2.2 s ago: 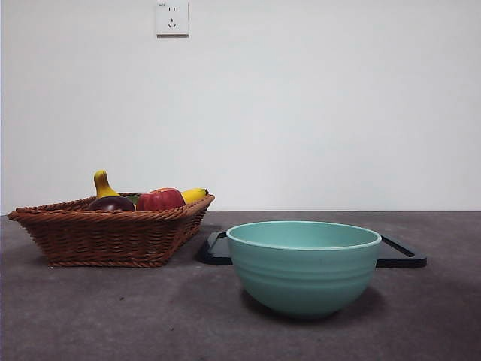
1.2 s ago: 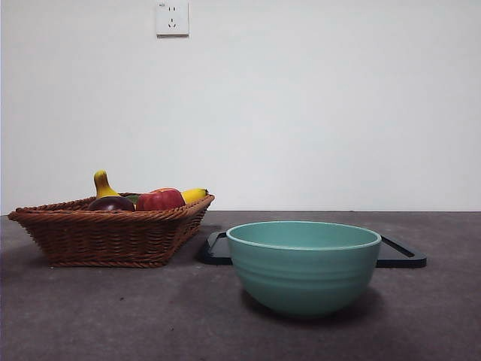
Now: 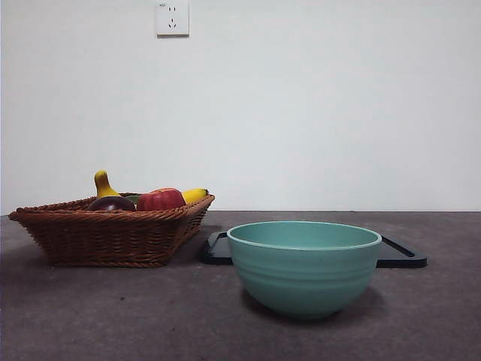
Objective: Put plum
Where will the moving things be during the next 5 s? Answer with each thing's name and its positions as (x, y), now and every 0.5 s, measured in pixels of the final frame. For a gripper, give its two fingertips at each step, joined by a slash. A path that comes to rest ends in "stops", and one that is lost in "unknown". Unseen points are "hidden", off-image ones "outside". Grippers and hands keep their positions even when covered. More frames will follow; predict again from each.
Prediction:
dark red plum: (111, 217) (111, 217) (111, 217) (111, 217) (110, 217) (107, 215) (134, 169) (229, 136) (284, 218) (292, 248) (300, 253)
left gripper: outside outside (7, 62)/(58, 25) (70, 146)/(121, 133) (85, 217)/(132, 214) (88, 216)/(134, 215) (111, 167)/(160, 162) (200, 131)/(259, 121) (260, 210)/(318, 214) (270, 236)/(328, 250) (274, 217)/(327, 223)

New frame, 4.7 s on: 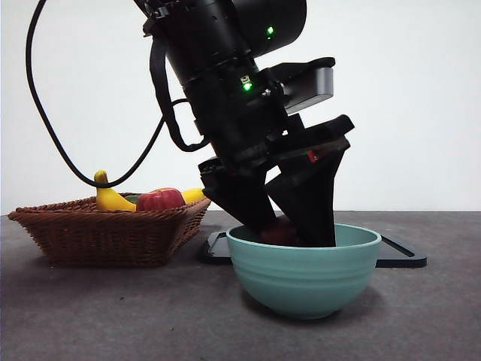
dark red plum: (295, 250) (303, 255) (303, 255) (303, 255) (303, 255) (303, 247) (302, 201) (301, 191) (298, 220) stops
teal bowl: (304, 269) (304, 269) (304, 269) (304, 269) (304, 269) (303, 259) (301, 209) (298, 198) (295, 228) stops
left gripper: (271, 236)/(331, 250) (273, 205)/(323, 204) (161, 151)/(203, 122) (75, 108)/(109, 57) (77, 106)/(108, 49) (77, 106)/(108, 49) (77, 106)/(108, 49) (75, 107)/(107, 50) stops
right gripper: outside outside outside outside (383, 110)/(425, 149) (339, 224)/(372, 229) (336, 188)/(354, 191) (332, 185)/(342, 186) (328, 175)/(349, 180) (361, 38)/(390, 55) (414, 59)/(442, 84)

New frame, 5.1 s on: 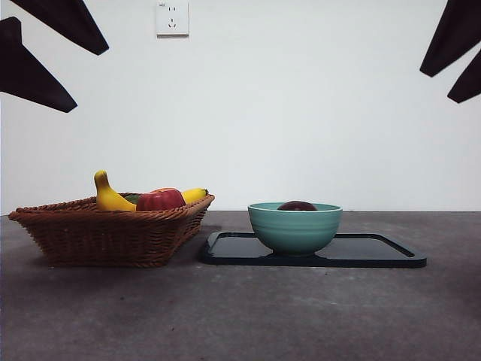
dark red plum: (297, 220) (297, 220) (297, 220) (297, 220) (297, 220) (297, 220) (297, 220) (289, 199) (259, 103) (166, 53) (121, 153)
left gripper: (72, 109)/(104, 51) (77, 106)/(110, 48) (102, 89)/(137, 31) (194, 91)/(233, 55) (257, 155)/(298, 139) (277, 205)/(317, 197) (280, 217)/(319, 214) (272, 195)/(311, 193) (240, 101)/(278, 93) (144, 48)/(187, 43) (100, 144)/(144, 145)

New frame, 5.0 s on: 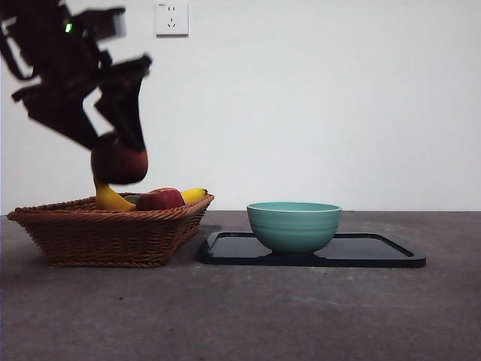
dark red plum: (119, 158) (105, 210) (108, 217) stops
teal bowl: (295, 228) (295, 228) (295, 228) (295, 228) (295, 228) (295, 228) (295, 228) (295, 228) (294, 199) (290, 103) (308, 254)
left gripper: (98, 148)/(143, 150) (90, 201)/(129, 206) (87, 215)/(130, 217) (101, 116)/(143, 100) (68, 82)/(102, 29) (60, 74)/(92, 12) stops
right gripper: outside outside outside outside outside (407, 41)/(443, 68) (354, 118)/(390, 133) (324, 199)/(357, 210) (328, 186)/(337, 188) (333, 83)/(345, 88) (347, 231)/(360, 232)

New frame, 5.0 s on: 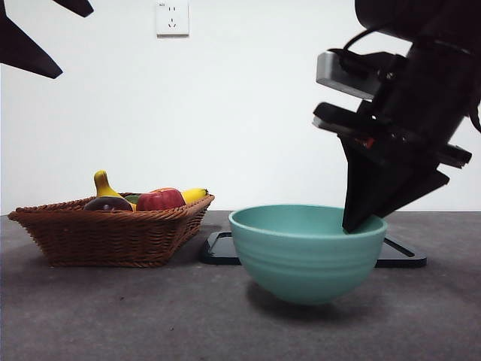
teal bowl: (308, 253) (305, 270) stops
left gripper: (59, 75)/(90, 14) (59, 75)/(90, 14) (59, 75)/(90, 14) (53, 80)/(85, 16) (58, 69)/(78, 30) (65, 55)/(71, 46) outside outside outside outside outside
right gripper: (347, 230)/(360, 232) (346, 246)/(359, 246) (349, 124)/(392, 139) (449, 10)/(478, 38) (458, 19)/(479, 48) (466, 32)/(477, 41) (466, 32)/(476, 41) (466, 32)/(476, 41) (466, 32)/(476, 41) (460, 29)/(471, 37) outside

